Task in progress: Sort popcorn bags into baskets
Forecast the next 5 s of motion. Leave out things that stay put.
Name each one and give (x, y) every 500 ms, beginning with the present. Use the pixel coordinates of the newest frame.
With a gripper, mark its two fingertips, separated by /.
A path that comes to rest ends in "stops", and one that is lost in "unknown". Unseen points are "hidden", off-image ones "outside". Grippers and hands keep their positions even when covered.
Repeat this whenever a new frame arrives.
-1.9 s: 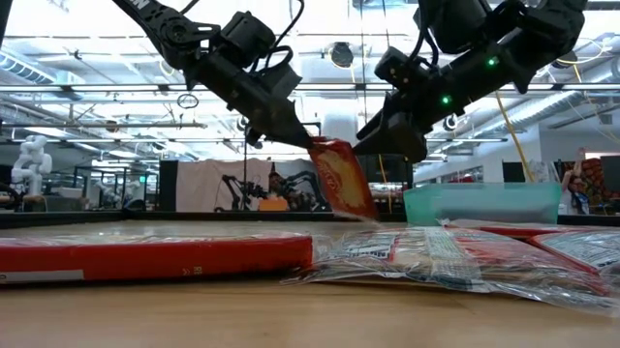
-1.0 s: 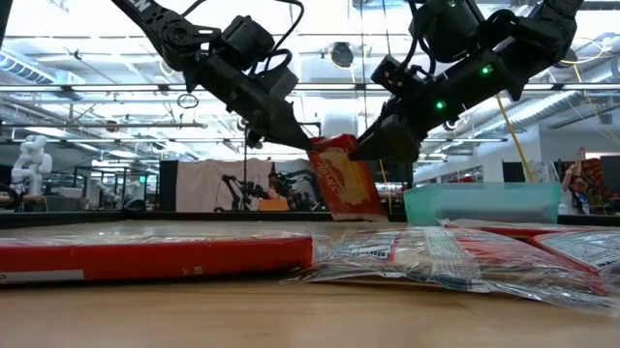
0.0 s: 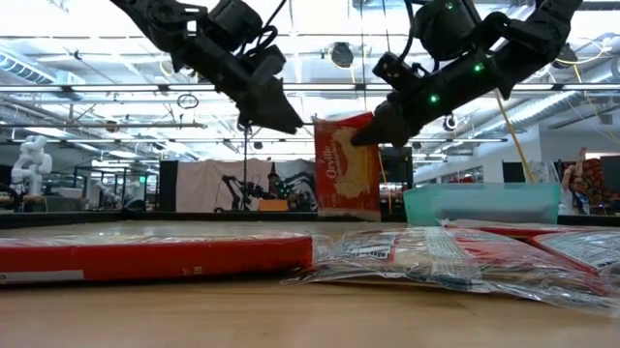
red popcorn bag: (348, 166) (339, 131) (330, 96) (321, 61) (315, 101) (307, 162) (305, 174) (313, 170) (357, 143) (437, 115) (473, 139)
robot's left gripper: (297, 132)/(303, 126) (288, 150)/(290, 146) (287, 144)/(289, 140) (292, 96)/(291, 89) (289, 117)/(288, 116) (267, 171)/(267, 170) (263, 178)/(263, 177) (265, 175)/(264, 175) (267, 175)/(266, 171) (272, 170)/(269, 164) (279, 157)/(276, 150)
robot's right gripper: (356, 141)/(356, 141) (357, 105)/(357, 105) (348, 66)/(348, 67) (344, 47)/(344, 48) (344, 75)/(345, 77) (356, 107)/(363, 113) (329, 133)/(334, 138) (326, 143)/(327, 143) (372, 110)/(372, 110) (455, 71)/(455, 71) (479, 102)/(479, 102)

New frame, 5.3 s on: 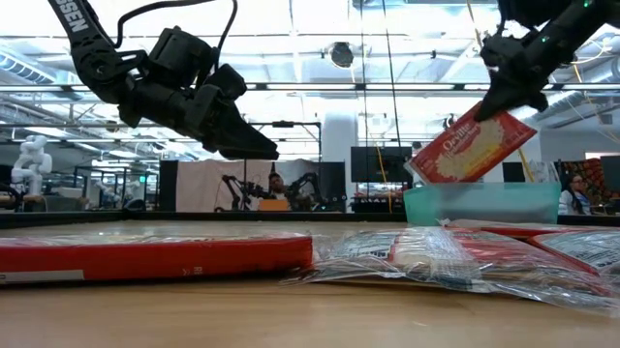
red popcorn bag: (472, 150) (476, 162) (478, 174) (474, 183) (473, 187) (473, 189) (480, 200) stops
red popcorn bag: (147, 258) (147, 258) (147, 258) (147, 258) (147, 258) (147, 258) (147, 258) (147, 258) (150, 259) (149, 259) (184, 242)
robot's left gripper: (279, 157)/(276, 150) (279, 157)/(275, 150) (279, 157)/(275, 150) (279, 157)/(276, 149) (279, 157)/(277, 149) (279, 157)/(277, 149) (266, 179)/(260, 168) (179, 210)/(142, 189) (77, 239)/(13, 214) (98, 257)/(49, 248) (129, 247)/(126, 248)
robot's right gripper: (478, 117)/(478, 117) (481, 131)/(481, 131) (488, 146)/(493, 149) (488, 154)/(500, 155) (476, 161)/(487, 162) (475, 198)/(479, 198) (454, 164)/(457, 166) (418, 110)/(418, 113) (425, 106)/(424, 110) (423, 99)/(421, 102) (417, 86)/(416, 90)

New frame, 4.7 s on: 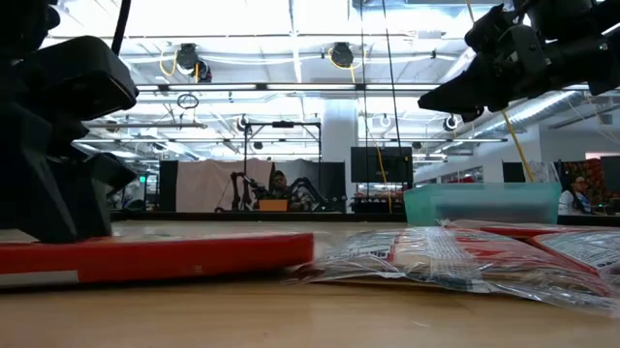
red popcorn bag: (147, 259) (209, 231) (259, 183) (265, 179) (261, 185) (283, 172) (315, 109) (325, 21) (321, 19) (309, 53) (275, 126)
robot's left gripper: (98, 257)/(57, 253) (186, 218)/(186, 218) (241, 142)/(241, 142) (241, 150)/(241, 150) (240, 151)/(240, 151) (240, 138)/(243, 144) (252, 132)/(261, 126) (294, 71)/(298, 56) (328, 58)/(330, 48) (301, 87)/(301, 86) (228, 157)/(227, 155)
robot's right gripper: (423, 98)/(421, 101) (405, 91)/(404, 96) (333, 125)/(339, 136) (292, 122)/(304, 135) (271, 165)/(278, 174) (302, 161)/(302, 162) (337, 102)/(337, 102) (349, 34)/(349, 35) (344, 32)/(344, 32) (339, 46)/(340, 53) (350, 93)/(355, 110)

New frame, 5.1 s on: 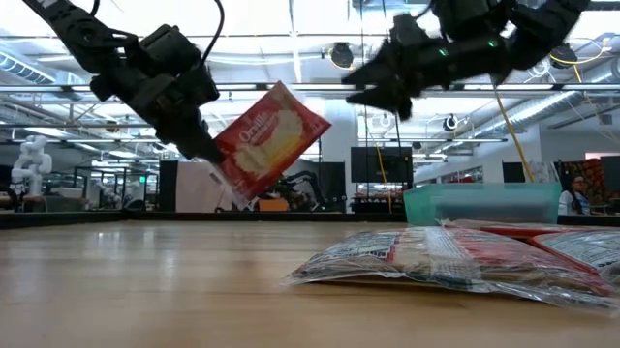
red popcorn bag: (267, 143) (267, 147) (292, 143) (353, 117) (409, 119) (433, 150) (442, 169) (451, 178) (467, 193) (475, 200) (475, 200)
robot's left gripper: (224, 161)/(223, 160) (221, 166)/(220, 165) (241, 150)/(238, 147) (249, 143)/(250, 138) (261, 120)/(260, 112) (263, 111)/(259, 101) (262, 113)/(258, 103) (262, 113)/(258, 103) (264, 108)/(260, 98) (267, 101)/(263, 91) (159, 203)/(155, 192)
robot's right gripper: (345, 83)/(350, 101) (302, 119)/(309, 130) (310, 127)/(311, 128) (377, 97)/(378, 97) (433, 100)/(434, 100) (450, 139)/(450, 139) (457, 153)/(460, 154) (465, 155)/(477, 156) (470, 151)/(483, 150) (438, 158)/(448, 163) (416, 110)/(415, 122)

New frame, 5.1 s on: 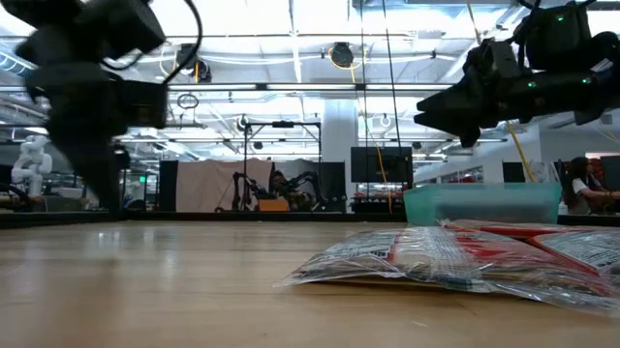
red popcorn bag: hidden hidden hidden hidden hidden (120, 201) (178, 188) (225, 178) (255, 173) (281, 170) (297, 169)
robot's left gripper: (123, 212)/(115, 198) outside outside outside (127, 203)/(127, 203) (209, 148)/(209, 148) (235, 128)/(235, 128) (240, 121)/(240, 121) (246, 95)/(248, 94) (248, 118)/(249, 110) (283, 125)/(285, 118)
robot's right gripper: (417, 106)/(415, 118) (419, 102)/(417, 114) (418, 95)/(415, 107) (416, 96)/(415, 107) (415, 86)/(414, 98) (393, 113)/(397, 125) (276, 140)/(289, 157) (246, 138)/(258, 150) (263, 146)/(265, 148) (302, 141)/(302, 142) (311, 145)/(311, 145)

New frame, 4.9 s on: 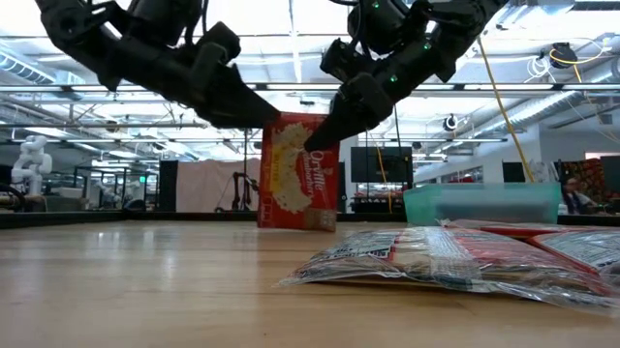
red popcorn bag: (299, 171) (285, 158) (276, 132) (283, 50) (296, 17) (313, 17) (353, 45) (421, 104) (460, 137) (474, 154) (488, 171)
robot's left gripper: (277, 125)/(279, 117) (287, 128)/(287, 128) (259, 97)/(259, 97) (246, 25)/(246, 24) outside outside (286, 35)/(291, 22) (290, 94)/(297, 80) (293, 97)/(297, 86) stops
robot's right gripper: (311, 144)/(310, 144) (310, 143)/(310, 144) (342, 132)/(345, 133) (340, 86)/(344, 96) (347, 5)/(346, 20) outside (384, 34)/(384, 35) (450, 81)/(450, 82) (486, 109)/(486, 110) (494, 118)/(494, 119) (502, 139)/(504, 143)

